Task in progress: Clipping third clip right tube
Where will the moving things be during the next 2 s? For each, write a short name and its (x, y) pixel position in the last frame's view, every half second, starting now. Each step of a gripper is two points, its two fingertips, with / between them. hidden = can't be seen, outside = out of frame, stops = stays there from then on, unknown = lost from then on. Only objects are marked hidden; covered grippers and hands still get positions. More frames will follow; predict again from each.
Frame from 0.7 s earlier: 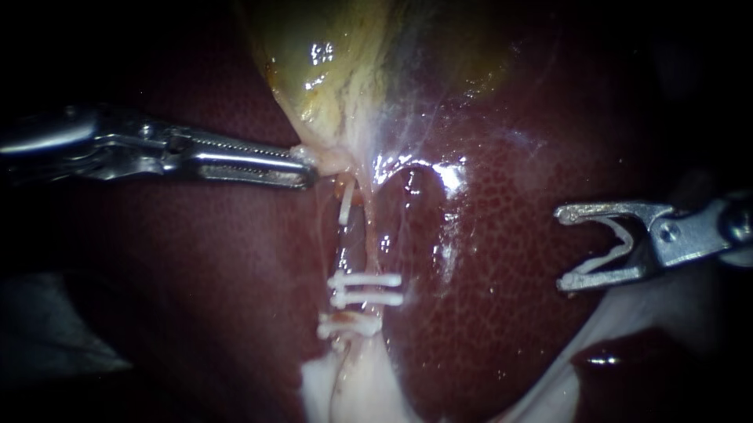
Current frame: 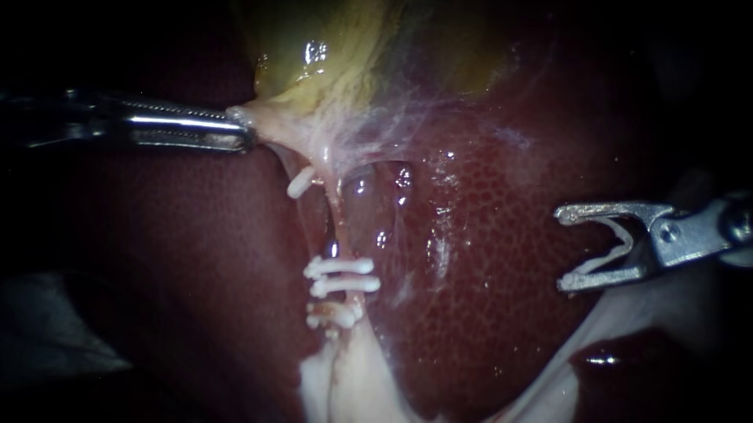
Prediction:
white open surgical clip: (602, 246) (538, 241) (460, 241) (392, 240) (364, 233)
right gripper: (557, 214)/(559, 284) (492, 209)/(492, 281) (415, 214)/(416, 277) (349, 216)/(350, 271) (323, 209)/(324, 260)

